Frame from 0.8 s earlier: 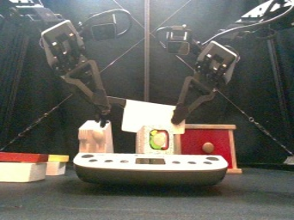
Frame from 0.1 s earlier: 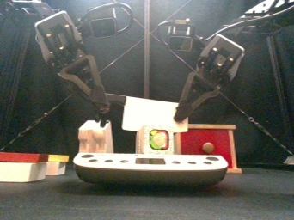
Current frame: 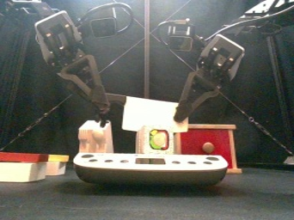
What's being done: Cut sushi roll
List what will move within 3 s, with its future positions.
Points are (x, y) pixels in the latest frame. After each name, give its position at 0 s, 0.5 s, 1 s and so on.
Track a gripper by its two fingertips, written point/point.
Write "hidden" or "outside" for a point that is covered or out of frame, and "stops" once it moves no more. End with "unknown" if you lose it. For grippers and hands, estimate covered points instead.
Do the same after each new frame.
toy cleaver with white blade and dark handle: (147, 112) (149, 106) (150, 108) (150, 118) (151, 127) (153, 133) (155, 130)
robot's left gripper: (112, 104)/(110, 99) (114, 96)/(112, 89) (113, 102)/(110, 96) (112, 111)/(109, 105) (109, 129)/(106, 126) (111, 127)/(108, 124) (116, 115)/(113, 110)
robot's right gripper: (174, 119)/(174, 119) (176, 113)/(176, 114) (177, 115)/(177, 115) (179, 127)/(179, 128) (182, 141)/(181, 141) (186, 144)/(186, 144) (184, 132)/(184, 132)

